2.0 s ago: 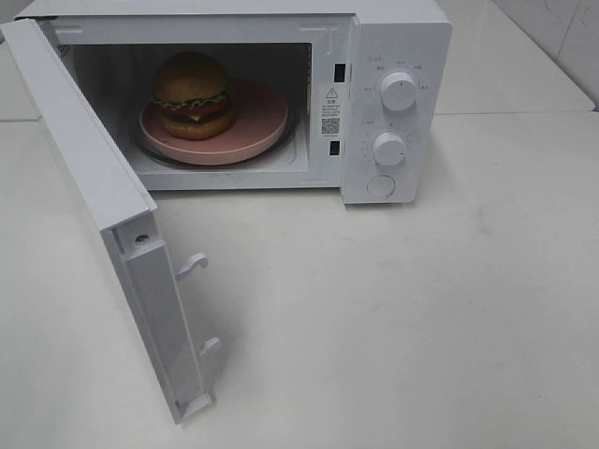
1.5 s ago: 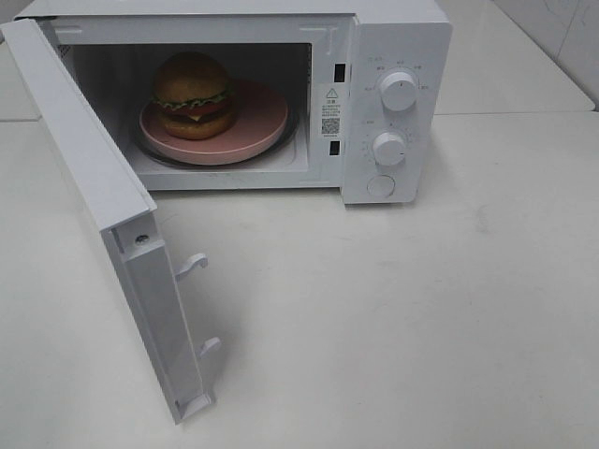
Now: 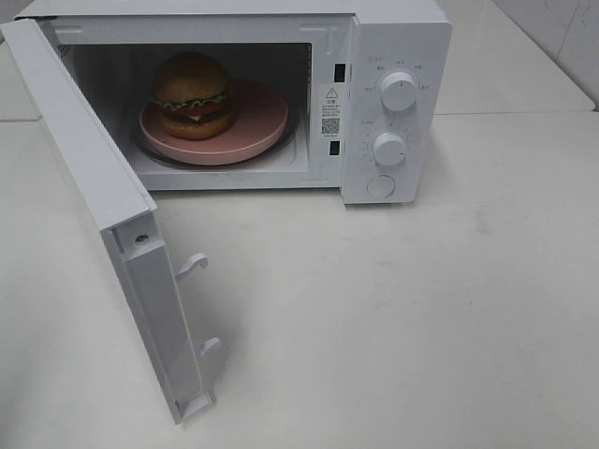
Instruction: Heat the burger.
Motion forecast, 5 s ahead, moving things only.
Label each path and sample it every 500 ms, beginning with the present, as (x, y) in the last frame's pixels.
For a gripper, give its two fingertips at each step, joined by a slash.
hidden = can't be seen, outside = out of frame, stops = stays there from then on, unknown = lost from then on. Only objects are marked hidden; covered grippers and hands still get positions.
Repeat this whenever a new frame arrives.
white microwave door: (114, 211) (114, 211) (114, 211) (114, 211) (114, 211) (134, 198) (157, 181) (184, 140) (189, 115) stops
left gripper: outside outside outside outside outside outside (111, 152)/(122, 201) (183, 115)/(203, 156) (245, 103)/(279, 138) (297, 108)/(333, 140) (312, 128)/(355, 159)

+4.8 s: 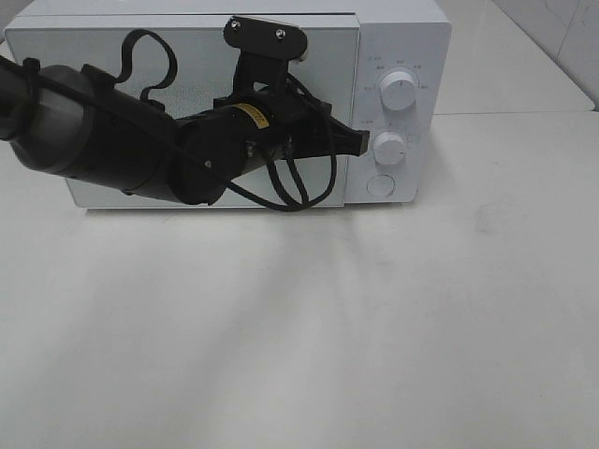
left gripper: (328, 110)/(365, 141) (288, 154)/(341, 187) (247, 198)/(317, 232) (206, 242)/(293, 278) (104, 205)/(195, 221) outside outside outside outside outside outside

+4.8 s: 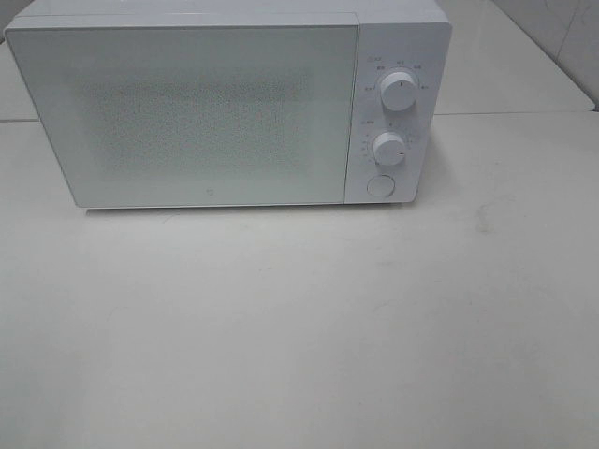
right gripper: outside outside outside outside outside (556, 49)/(597, 70) (552, 56)/(597, 78) (546, 69)/(597, 91) (518, 101)/(586, 116) (455, 144)/(541, 148) (391, 162)/(474, 164)

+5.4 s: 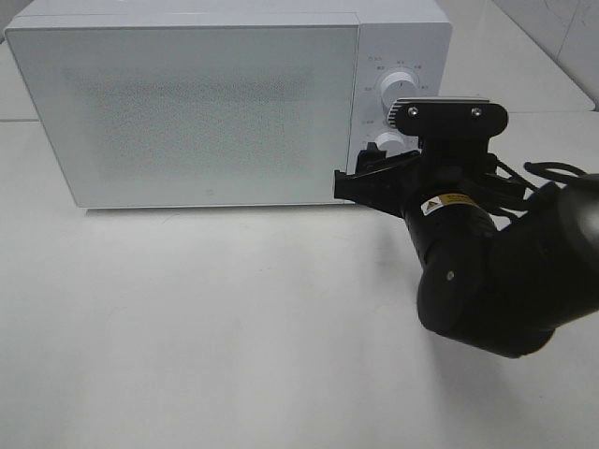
right gripper: (372, 148)/(444, 150) (363, 139)/(429, 142) (362, 140)/(425, 143) (361, 141)/(422, 144) (358, 139)/(419, 142) (358, 139)/(419, 142) (355, 142)/(416, 145) (353, 144)/(413, 147) (357, 144)/(411, 147) (372, 145)/(404, 148) (372, 145)/(404, 148)

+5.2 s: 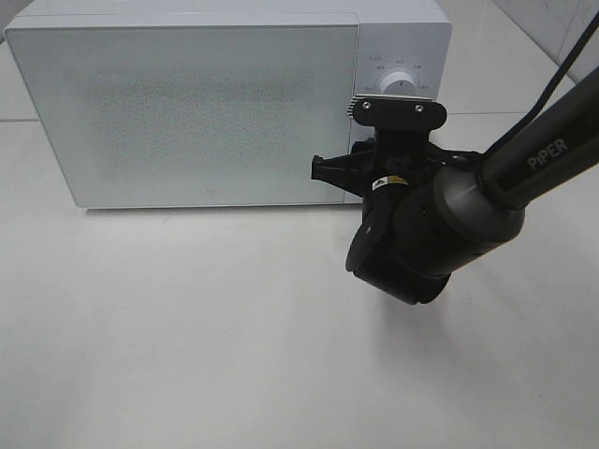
right gripper: (373, 145)/(403, 149) (373, 143)/(403, 151) (376, 139)/(402, 156) (380, 135)/(398, 160) (385, 133)/(393, 162) (391, 133)/(385, 163) (396, 136)/(379, 162) (390, 140)/(378, 178) (379, 144)/(378, 204) (368, 149)/(379, 230) (336, 162)/(348, 222)

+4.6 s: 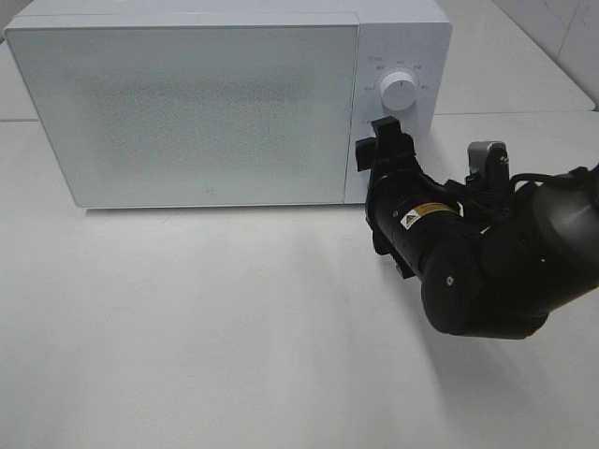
right gripper: (367, 150)/(379, 234) (332, 164)/(344, 220) (328, 212)/(348, 250) (361, 301)/(398, 327) outside outside outside outside outside outside outside

